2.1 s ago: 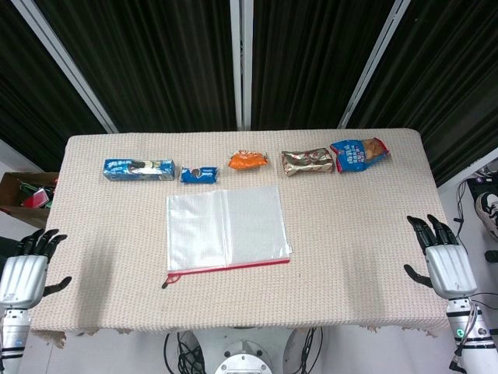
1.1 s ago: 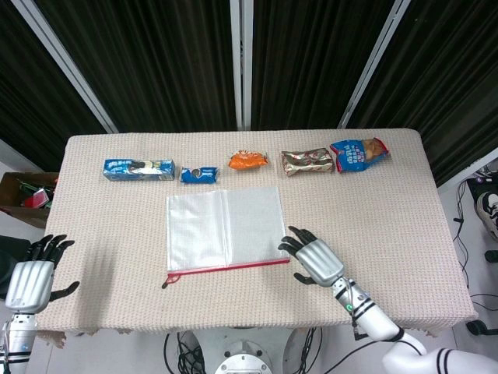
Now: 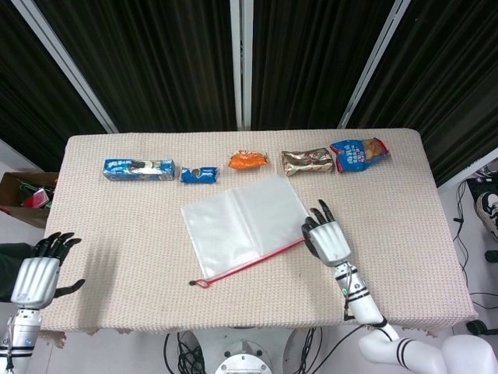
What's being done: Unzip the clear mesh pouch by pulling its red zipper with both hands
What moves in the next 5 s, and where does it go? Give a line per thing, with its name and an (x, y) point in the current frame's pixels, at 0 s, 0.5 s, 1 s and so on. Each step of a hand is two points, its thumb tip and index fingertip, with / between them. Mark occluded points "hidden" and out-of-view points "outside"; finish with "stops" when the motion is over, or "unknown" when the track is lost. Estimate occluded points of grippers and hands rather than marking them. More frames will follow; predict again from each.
clear mesh pouch with red zipper: (245, 225) (284, 231) (284, 231) (284, 231) (284, 231) (284, 231) (284, 231) (279, 230) (268, 230) (264, 231) (263, 231)
left robot hand: (85, 280)/(81, 240) (89, 279)/(86, 238) (79, 284)/(74, 243) (76, 285)/(70, 245) (76, 286)/(70, 245) (76, 286)/(70, 245) (78, 287)/(71, 246) (111, 280)/(109, 241) (163, 264)/(166, 228) (196, 265)/(200, 230) (209, 261)/(210, 232)
right robot hand: (306, 240)/(303, 228) (341, 263)/(336, 250) (266, 295)/(240, 268) (244, 296)/(226, 280) (240, 294)/(231, 286) (237, 294)/(230, 287) (232, 294)/(224, 286) (219, 278)/(213, 272) (204, 258)/(198, 253) (198, 253)/(192, 249) (199, 252)/(192, 248)

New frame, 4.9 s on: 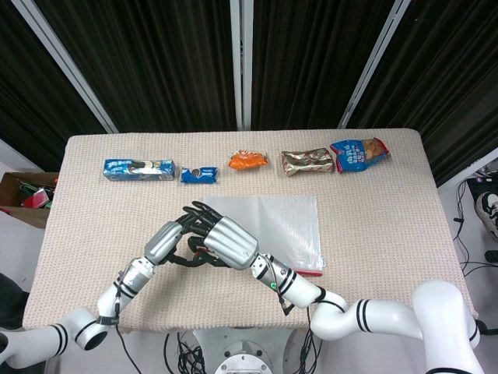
clear mesh pouch with red zipper: (263, 231) (263, 231) (263, 231) (262, 231) (256, 227) (246, 225) (243, 223) (242, 222) (239, 220) (238, 217) (232, 213)
left robot hand: (208, 260)/(209, 231) (212, 263)/(216, 236) (216, 263)/(218, 240) (215, 261)/(217, 246) (214, 258)/(213, 248) (216, 257)/(208, 250) (213, 254)/(205, 250) (212, 252)/(204, 249) (207, 248)/(198, 246) (197, 243)/(188, 240) (189, 239)/(181, 237)
right robot hand: (199, 252)/(192, 249) (199, 250)/(193, 245) (199, 249)/(193, 245) (200, 249)/(194, 245) (212, 254)/(206, 249) (225, 246)/(221, 244) (229, 247)/(226, 245) (241, 243)/(237, 241) (255, 244)/(251, 242) (292, 244)/(289, 241) (323, 241)/(320, 238)

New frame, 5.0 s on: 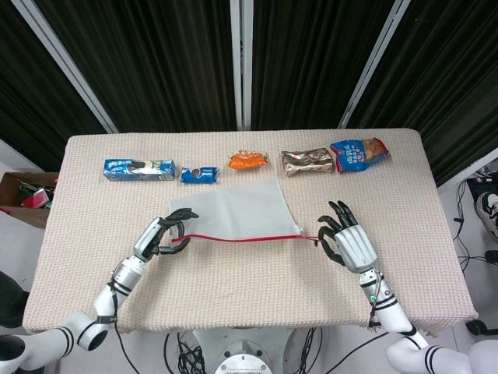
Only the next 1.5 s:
left robot hand: (189, 239)/(181, 237) (189, 239)/(181, 237) (160, 241)/(163, 212) (67, 253)/(57, 219)
right robot hand: (323, 241)/(320, 238) (321, 244)/(318, 241) (323, 261)/(311, 222) (399, 242)/(400, 206)

